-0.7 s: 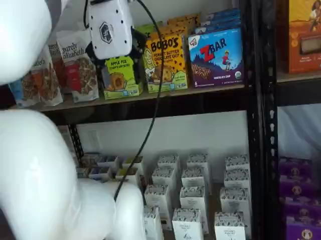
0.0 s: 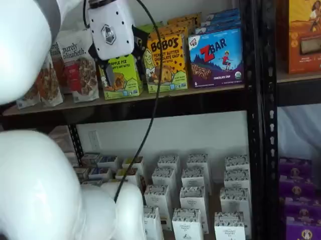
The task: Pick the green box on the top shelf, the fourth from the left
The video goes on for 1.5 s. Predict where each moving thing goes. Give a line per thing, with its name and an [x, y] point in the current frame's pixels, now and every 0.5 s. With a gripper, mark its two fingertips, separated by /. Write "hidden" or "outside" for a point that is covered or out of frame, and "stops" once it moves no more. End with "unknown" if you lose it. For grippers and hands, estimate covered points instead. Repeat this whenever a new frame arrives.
white gripper with black fingers: [111, 86]/[142, 81] [109, 85]/[139, 80] [105, 82]/[134, 77] [102, 74]/[129, 69]

